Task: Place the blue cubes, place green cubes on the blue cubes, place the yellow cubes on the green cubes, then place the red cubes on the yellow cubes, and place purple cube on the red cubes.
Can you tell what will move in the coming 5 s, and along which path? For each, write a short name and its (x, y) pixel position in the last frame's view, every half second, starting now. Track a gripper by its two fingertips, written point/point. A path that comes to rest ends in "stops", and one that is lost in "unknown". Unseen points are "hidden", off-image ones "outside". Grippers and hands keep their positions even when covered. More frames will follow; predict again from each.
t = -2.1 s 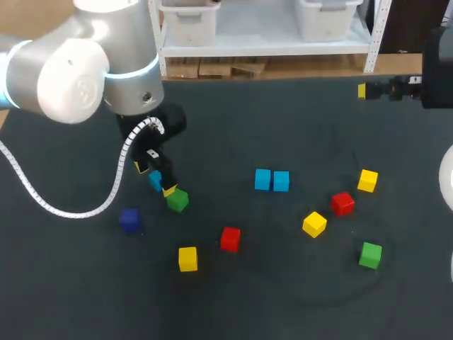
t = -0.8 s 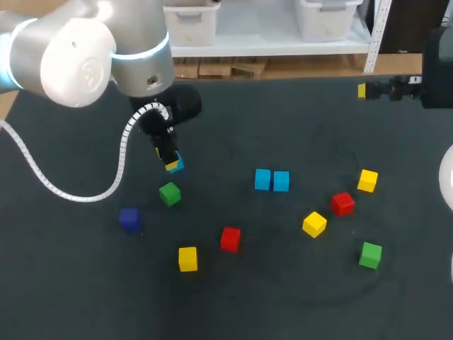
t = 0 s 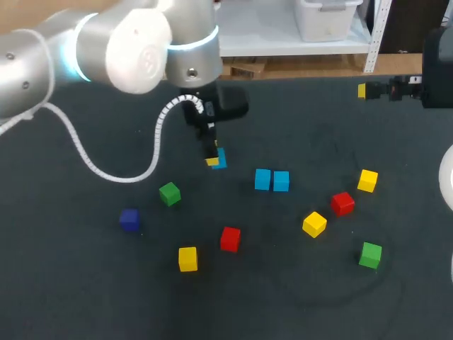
light blue cube: (219, 158) (235, 169) (242, 179) (240, 174) (242, 176) stops
robot's left gripper: (213, 153)/(213, 162) (229, 163)/(230, 171) (237, 173)/(238, 182) (236, 168)/(236, 178) (239, 170)/(238, 180) (240, 170)/(239, 180) (240, 164)/(238, 186) (233, 150)/(235, 178) (192, 148)/(206, 176) (162, 171)/(188, 196) (152, 176)/(175, 201)

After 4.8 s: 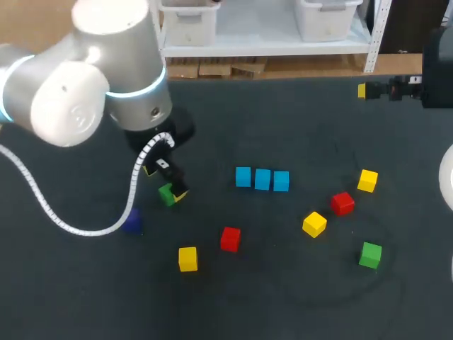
green cube: (170, 194) (170, 194) (166, 192) (180, 171) (204, 166) (228, 162) (245, 160) (249, 162) stops
robot's left gripper: (152, 173)/(177, 197) (156, 179)/(179, 203) (162, 185)/(172, 194) (180, 162)/(184, 173) (221, 150)/(221, 161) (243, 152)/(242, 163) (251, 155)/(249, 165) (255, 157)/(254, 167) (256, 158)/(255, 168) (256, 157)/(254, 169) (252, 153)/(251, 165)

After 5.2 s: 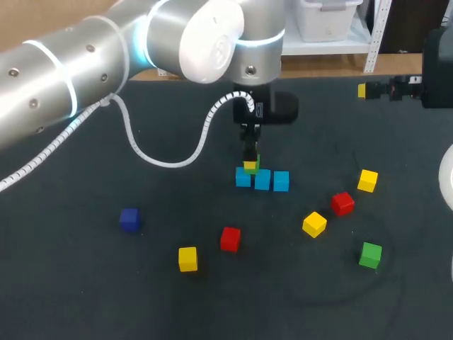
robot's left gripper: (252, 154)/(251, 166) (252, 157)/(251, 166) (251, 158)/(250, 169) (252, 145)/(252, 172) (226, 121)/(233, 148) (183, 103)/(203, 126) (138, 98)/(169, 115) (109, 101)/(144, 113) (96, 93)/(132, 106) (100, 94)/(135, 108) (100, 94)/(135, 107)

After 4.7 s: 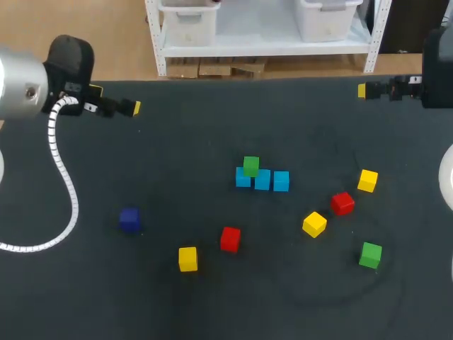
green cube: (370, 255) (370, 255) (370, 255) (370, 255) (370, 255) (370, 255) (370, 255) (371, 245) (350, 223) (313, 198) (289, 183)
robot's right gripper: (362, 93)/(398, 92) (360, 98)/(396, 95) (362, 143)/(391, 119) (364, 217)/(378, 177) (377, 252)/(386, 211) (369, 264)/(377, 228) (368, 267)/(373, 234) (372, 253)/(373, 241) (354, 210)/(353, 198) (307, 196)/(304, 183) (288, 189)/(284, 177)

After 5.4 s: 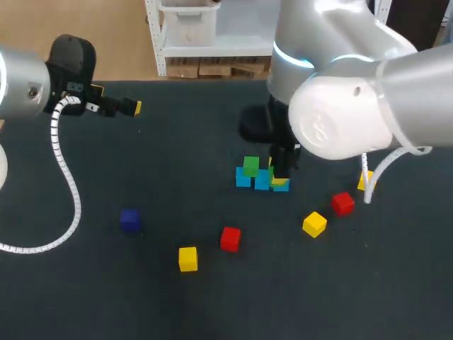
green cube: (277, 176) (277, 169) stops
robot's right gripper: (277, 181)/(275, 170) (277, 174)/(276, 164) (274, 171)/(273, 161) (273, 168)/(273, 157) (275, 168)/(275, 158) (275, 173)/(274, 163) (274, 174)/(273, 164) (273, 174)/(273, 163) (273, 181)/(273, 151) (290, 169)/(293, 139) (289, 170)/(290, 138)

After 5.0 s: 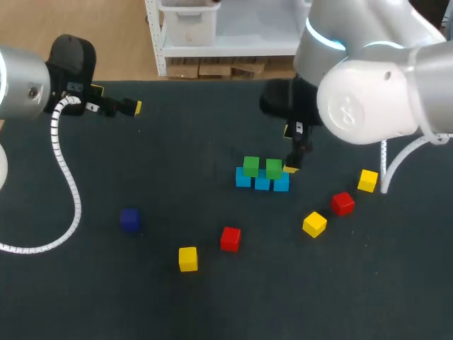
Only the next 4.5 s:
green cube: (274, 169) (274, 169) (274, 169) (275, 168) (272, 164) (264, 159) (256, 154) stops
robot's right gripper: (289, 170)/(290, 138) (279, 175)/(277, 143) (277, 174)/(275, 154) (280, 167)/(280, 160) (281, 165)/(281, 165) (280, 170)/(279, 160) (281, 161)/(283, 147) (274, 151)/(278, 139) (263, 153)/(271, 134) (251, 156)/(262, 134)

